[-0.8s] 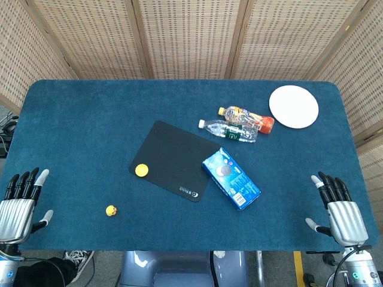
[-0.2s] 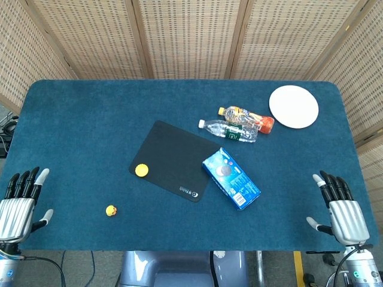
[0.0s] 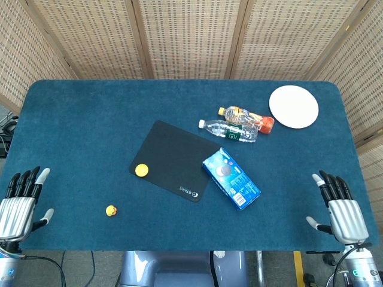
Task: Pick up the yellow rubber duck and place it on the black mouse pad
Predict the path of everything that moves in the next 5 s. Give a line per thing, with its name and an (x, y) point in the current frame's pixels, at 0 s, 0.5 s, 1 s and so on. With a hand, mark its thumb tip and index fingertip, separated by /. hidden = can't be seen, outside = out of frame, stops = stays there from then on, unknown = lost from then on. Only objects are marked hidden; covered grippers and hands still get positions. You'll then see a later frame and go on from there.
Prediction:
yellow rubber duck: (111, 210) (111, 210) (111, 210) (111, 210) (111, 210) (111, 210) (111, 211) (110, 212) (111, 205) (117, 182) (131, 170)
left robot hand: (52, 210)/(48, 169) (58, 210)/(56, 170) (75, 215)/(87, 182) (90, 216)/(101, 195) (98, 216)/(108, 198) (104, 217)/(113, 200) (107, 218)/(114, 203) (108, 219)/(114, 206) (109, 211)/(115, 199) (115, 189)/(121, 176) (130, 176)/(135, 164)
right robot hand: (308, 218)/(314, 175) (310, 216)/(318, 173) (309, 216)/(317, 173) (309, 216)/(317, 173) (310, 215)/(318, 172) (311, 215)/(319, 172) (311, 214)/(320, 171) (312, 214)/(322, 171) stops

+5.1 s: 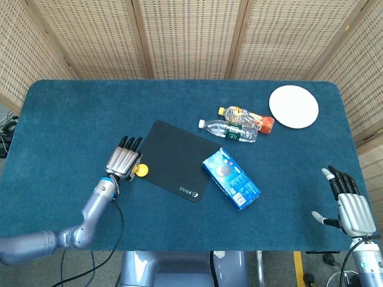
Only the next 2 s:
yellow rubber duck: (134, 169) (139, 169) stops
left robot hand: (133, 174)/(138, 162) (137, 175)/(146, 151) (125, 179)/(134, 144) (90, 194)/(92, 153) (68, 209)/(68, 168)
right robot hand: (313, 212)/(323, 169) (313, 212)/(323, 169) (311, 213)/(320, 170) (308, 214)/(315, 171) (306, 214)/(312, 172)

